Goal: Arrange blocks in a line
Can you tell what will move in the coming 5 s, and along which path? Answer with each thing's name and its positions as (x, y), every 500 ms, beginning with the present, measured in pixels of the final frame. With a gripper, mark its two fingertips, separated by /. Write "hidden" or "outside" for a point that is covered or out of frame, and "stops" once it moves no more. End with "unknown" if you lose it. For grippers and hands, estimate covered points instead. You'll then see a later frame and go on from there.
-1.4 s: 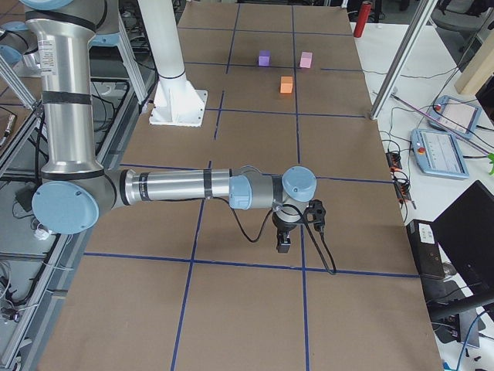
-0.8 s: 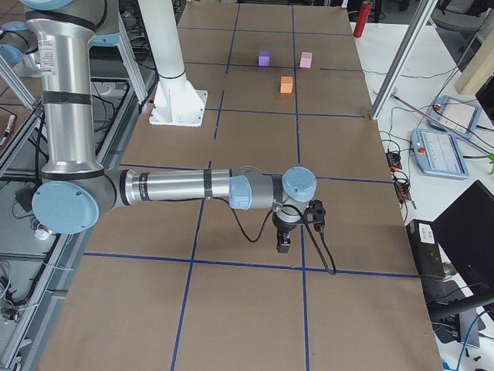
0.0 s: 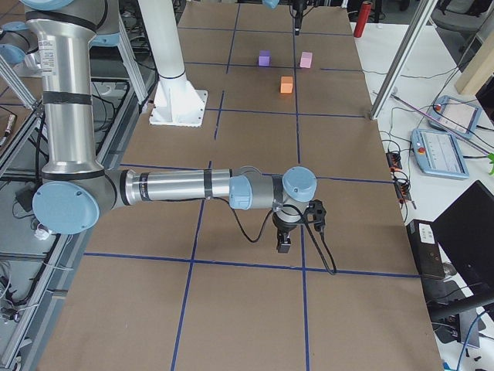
orange block: (286, 85) (286, 85) (286, 85) (286, 85) (286, 85) (286, 69) (287, 57) stops
right gripper: (297, 36)/(297, 29) (294, 53)/(294, 46) (291, 71)/(291, 63) (289, 88)/(288, 79) (288, 88)/(287, 81) (287, 71)/(287, 65) (287, 59)/(287, 53) (288, 61)/(288, 55) outside outside outside

